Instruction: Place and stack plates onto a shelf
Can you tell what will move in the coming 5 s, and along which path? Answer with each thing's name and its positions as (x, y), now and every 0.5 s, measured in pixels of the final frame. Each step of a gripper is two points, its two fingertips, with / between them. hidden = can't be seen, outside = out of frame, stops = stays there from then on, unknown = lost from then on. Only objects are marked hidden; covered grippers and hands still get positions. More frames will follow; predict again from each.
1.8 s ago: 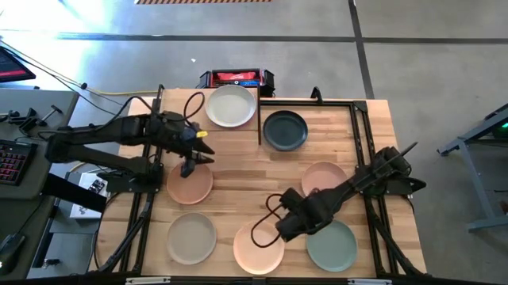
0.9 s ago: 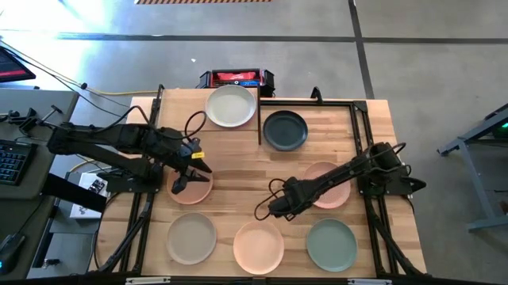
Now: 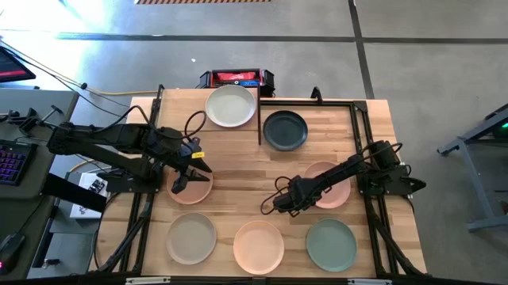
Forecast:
pink plate: (327, 185) (326, 186) (311, 160) (296, 134) (286, 107) (270, 82) (251, 75) (235, 80) (225, 86) (227, 94) (227, 96)
robot's left gripper: (211, 173)/(209, 180) (211, 172)/(209, 180) (212, 171)/(210, 178) (212, 171)/(210, 178) (213, 168)/(211, 176) (213, 165)/(213, 172) (214, 159)/(214, 166) (210, 153)/(213, 159) (211, 152)/(213, 158) (215, 153)/(217, 159) (216, 157)/(219, 163)
robot's right gripper: (309, 200)/(312, 198) (310, 200)/(310, 200) (298, 187)/(298, 187) (280, 160)/(280, 160) (277, 132)/(277, 132) (264, 108)/(264, 108) (253, 92)/(253, 92) (240, 99)/(240, 99) (243, 115)/(243, 115) stops

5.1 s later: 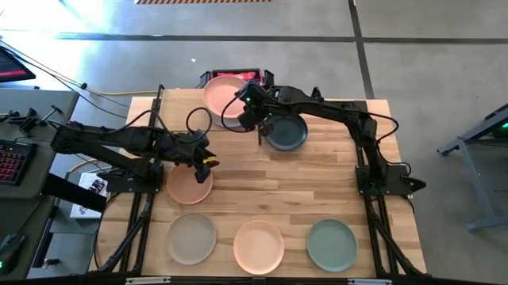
robot's left gripper: (216, 157)/(219, 163) (216, 157)/(219, 163) (216, 157)/(219, 163) (216, 157)/(219, 163) (216, 157)/(219, 163) (216, 157)/(219, 163) (216, 156)/(219, 161) (215, 150)/(218, 156) (210, 160)/(214, 165) (215, 172)/(218, 177) (213, 185)/(215, 191)
robot's right gripper: (245, 115)/(245, 115) (247, 115)/(247, 115) (247, 119)/(246, 116) (246, 120)/(245, 119) (245, 120)/(245, 120) (246, 122)/(246, 122) (246, 121)/(246, 120) (249, 117)/(248, 116) (277, 127)/(277, 127) (287, 149)/(287, 149) (288, 162)/(288, 162)

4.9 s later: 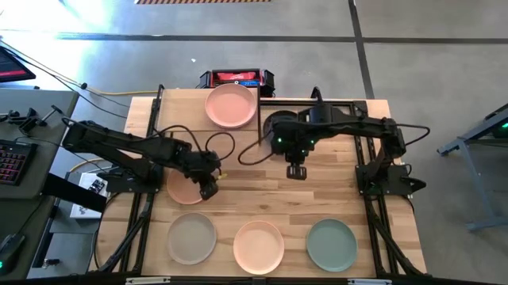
robot's left gripper: (214, 182)/(217, 188) (199, 189)/(200, 196) (195, 177)/(198, 183) (191, 167)/(195, 173) (190, 164)/(194, 170) stops
robot's right gripper: (288, 161)/(288, 161) (286, 152)/(286, 151) (281, 140)/(281, 136) (282, 137)/(282, 132) (297, 153)/(298, 149) (296, 160)/(296, 155) (289, 153)/(289, 148) (289, 152)/(289, 147) (288, 153)/(288, 148) (290, 151)/(290, 148) (288, 146)/(288, 146)

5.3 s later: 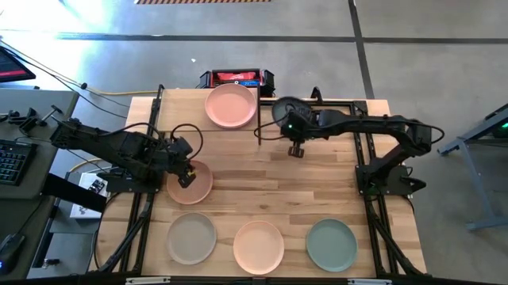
dark blue plate: (293, 116) (268, 87) (251, 80) (241, 87) (230, 94) (226, 101) stops
robot's left gripper: (191, 162)/(195, 167) (191, 161)/(195, 167) (191, 161)/(195, 167) (191, 161)/(195, 166) (191, 161)/(195, 166) (191, 161)/(195, 166) (191, 161)/(195, 166) (191, 161)/(195, 166) (191, 162)/(195, 167) (193, 171)/(197, 176) (204, 181)/(209, 185)
robot's right gripper: (290, 134)/(290, 134) (272, 104)/(272, 104) (251, 106)/(251, 106) (238, 114)/(238, 114) (238, 116)/(238, 116) (240, 119)/(240, 118) (244, 113)/(243, 111) (246, 116)/(245, 113) (251, 115)/(250, 111) (269, 138)/(269, 134) (269, 139)/(269, 135)

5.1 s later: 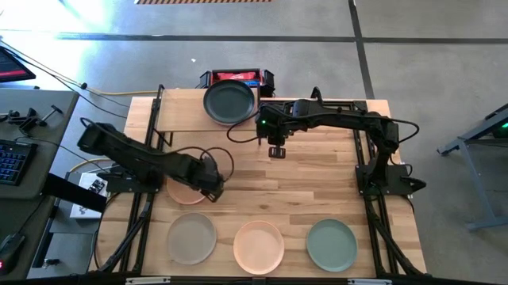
terracotta plate: (190, 183) (190, 183) (190, 183) (190, 182) (190, 182) (185, 176) (182, 165) (182, 145) (179, 122) (179, 107) (177, 103)
robot's left gripper: (204, 183)/(209, 188) (204, 188)/(209, 193) (206, 192)/(211, 196) (206, 193)/(209, 196) (208, 196)/(208, 197) (202, 194)/(202, 194) (191, 185)/(191, 185) (185, 166)/(185, 166) (179, 147)/(179, 147) (180, 130)/(180, 130) (181, 124)/(181, 124)
robot's right gripper: (269, 140)/(270, 136) (270, 140)/(271, 136) (270, 143)/(271, 139) (270, 151)/(270, 147) (272, 152)/(273, 148) (280, 153)/(281, 150) (280, 153)/(281, 150) (280, 153)/(280, 150) (278, 152)/(278, 150) stops

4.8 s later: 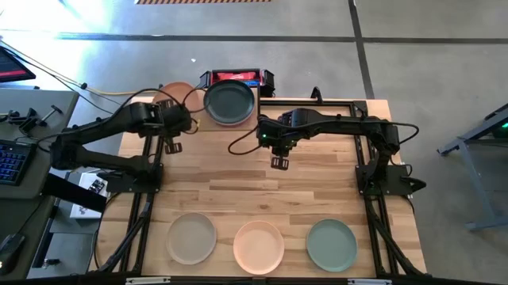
robot's left gripper: (178, 127)/(178, 127) (182, 124)/(182, 124) (186, 124)/(186, 124) (185, 124)/(186, 125) (185, 124)/(186, 129) (182, 124)/(184, 130) (179, 122)/(183, 128) (180, 130)/(183, 135) (186, 151)/(188, 156) (189, 165)/(189, 171) (190, 176)/(189, 182)
robot's right gripper: (276, 150)/(276, 148) (276, 150)/(276, 148) (277, 150)/(277, 148) (277, 150)/(277, 148) (277, 151)/(277, 148) (277, 151)/(278, 149) (279, 156)/(280, 153) (282, 171)/(283, 169) (287, 200)/(288, 198) (299, 230)/(301, 222) (310, 234)/(310, 227)

